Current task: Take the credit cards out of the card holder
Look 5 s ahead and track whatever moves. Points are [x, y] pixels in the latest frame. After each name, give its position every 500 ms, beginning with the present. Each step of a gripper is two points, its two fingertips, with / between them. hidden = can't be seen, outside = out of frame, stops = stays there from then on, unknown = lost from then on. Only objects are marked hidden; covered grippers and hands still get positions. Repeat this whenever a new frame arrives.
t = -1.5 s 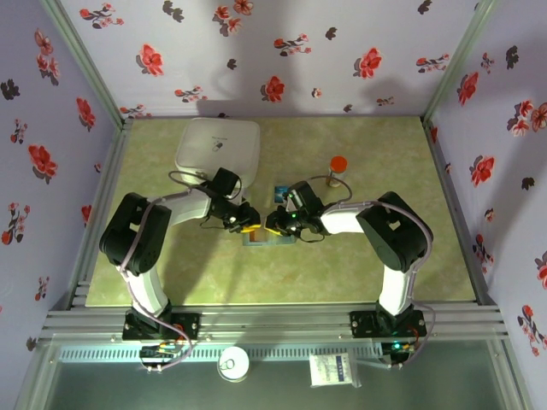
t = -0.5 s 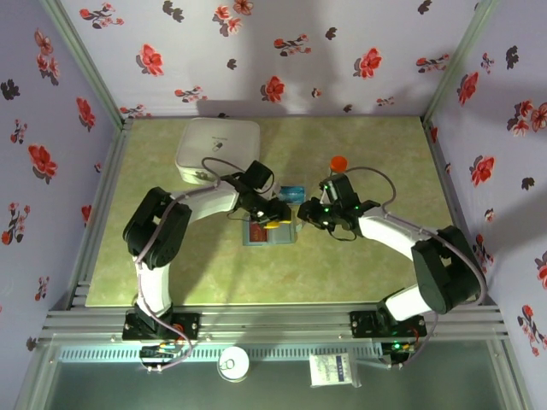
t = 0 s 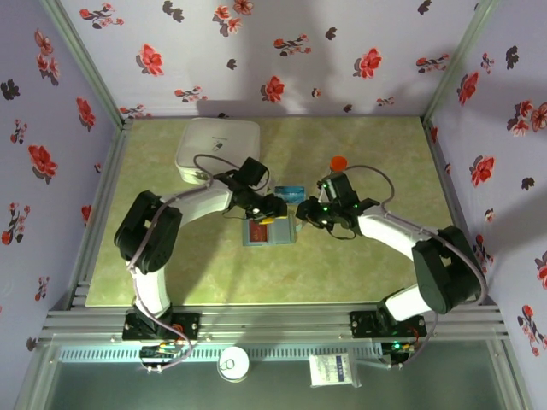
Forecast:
first red credit card: [258, 229] [258, 229] [258, 229] [260, 228] [260, 228] [260, 228] [260, 228] [260, 228] [260, 227] [266, 226] [275, 220]
robot's left gripper: [274, 219]/[285, 215] [247, 224]/[251, 222] stops
robot's right gripper: [295, 214]/[300, 216] [267, 218]/[272, 220] [260, 223]/[265, 225] [260, 223]/[264, 225] [264, 223]/[269, 225] [263, 220]/[268, 222] [263, 223]/[268, 224] [262, 226]/[267, 227] [262, 225]/[265, 226] [266, 224]/[267, 224] [276, 223]/[276, 223]

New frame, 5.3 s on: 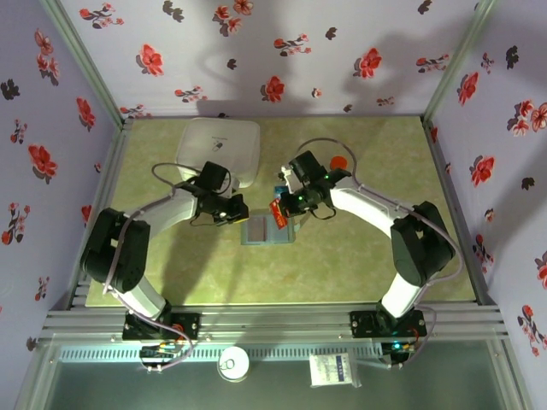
first red credit card: [279, 214] [295, 202] [294, 184] [293, 176] [289, 172] [288, 169] [289, 174] [291, 179] stops
robot's left gripper: [247, 216]/[247, 216] [236, 219]/[237, 219] [234, 219]/[235, 219] [230, 222]/[231, 222] [229, 223]/[230, 223] [229, 225]/[230, 225] stops
robot's right gripper: [280, 210]/[280, 210] [293, 199]/[293, 199] [293, 180]/[293, 179] [292, 172]/[292, 172] [288, 168]/[288, 168] [286, 161]/[286, 161] [290, 174]/[290, 174] [290, 178]/[291, 173] [289, 171]/[291, 163] [289, 181]/[291, 166] [289, 176]/[292, 161]

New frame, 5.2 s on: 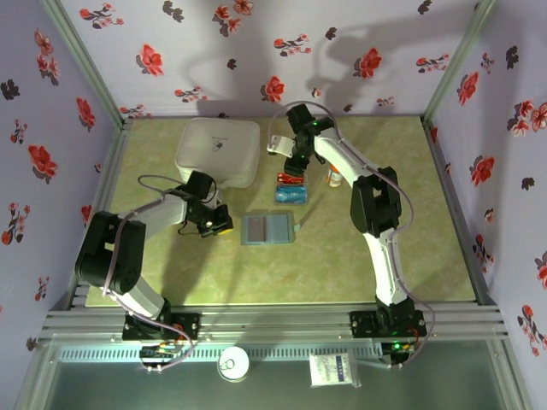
robot's left gripper: [230, 228]/[230, 228] [230, 228]/[230, 227] [230, 227]/[231, 227] [234, 223]/[235, 223] [243, 223]/[243, 223] [243, 227]/[243, 227] [242, 231]/[242, 231] [241, 231]/[241, 231] [239, 225]/[239, 225] [249, 225]/[254, 223] [248, 227]/[255, 225]
robot's right gripper: [288, 170]/[292, 156] [289, 169]/[292, 155] [291, 175]/[294, 161] [290, 172]/[296, 158] [277, 195]/[288, 191] [256, 218]/[261, 220] [256, 225]/[260, 226] [261, 226]/[265, 227] stops

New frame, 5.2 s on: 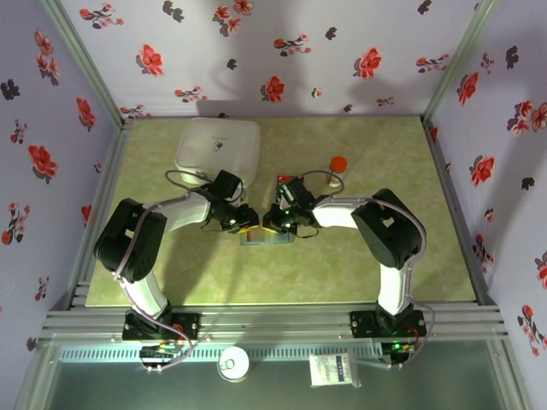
robot's left gripper: [250, 227]/[257, 224] [254, 225]/[259, 223] [258, 224]/[262, 222] [244, 228]/[244, 228] [243, 228]/[243, 228] [241, 229]/[241, 229] [242, 220]/[247, 218] [249, 226]/[258, 223] [253, 223]/[259, 220] [258, 221]/[268, 217] [272, 225]/[284, 220]
robot's right gripper: [261, 226]/[264, 227] [261, 225]/[265, 227] [269, 217]/[272, 218] [258, 224]/[260, 225] [259, 229]/[262, 230] [263, 229]/[266, 229] [264, 228]/[266, 229] [265, 228]/[266, 229] [264, 228]/[266, 229] [279, 212]/[283, 214] [295, 210]/[300, 213]

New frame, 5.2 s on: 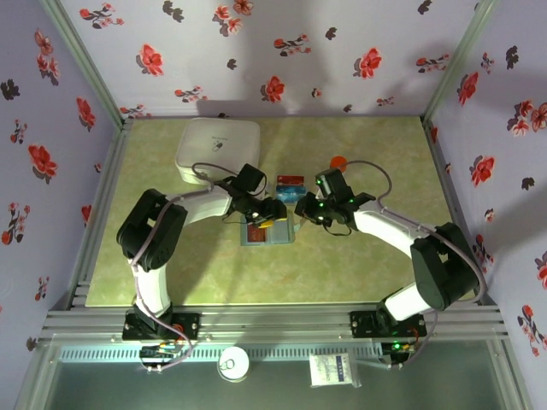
robot's left gripper: [273, 222]/[286, 217] [258, 213]/[267, 209] [245, 227]/[247, 226] [244, 228]/[244, 228] [244, 228]/[244, 228] [244, 228]/[244, 228] [244, 228]/[244, 228] [243, 228]/[243, 228] [248, 229]/[248, 229] stops
robot's right gripper: [296, 210]/[300, 212] [272, 215]/[276, 217] [260, 223]/[266, 225] [259, 227]/[263, 228] [258, 224]/[263, 226] [257, 227]/[261, 228] [255, 226]/[260, 228] [257, 223]/[263, 225] stops

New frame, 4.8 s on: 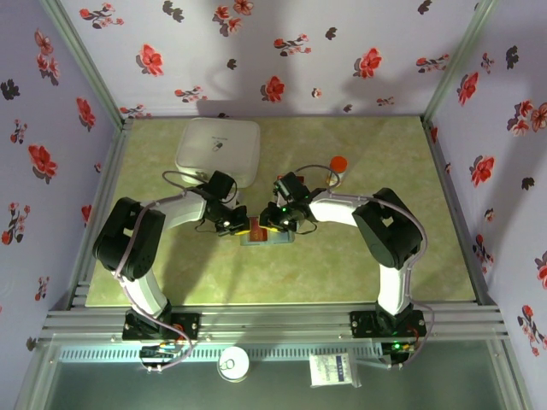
second red credit card: [258, 229] [258, 229] [259, 229] [259, 229] [258, 229] [258, 229] [268, 228] [269, 227] [269, 229] [280, 216] [288, 206]
robot's right gripper: [260, 224]/[266, 227] [262, 225]/[269, 228] [259, 225]/[264, 227] [262, 226]/[268, 228] [261, 227]/[265, 229] [262, 228]/[264, 228] [271, 226]/[272, 227] [274, 223]/[274, 223] [269, 225]/[271, 225] [274, 221]/[275, 221] [290, 197]/[291, 197]

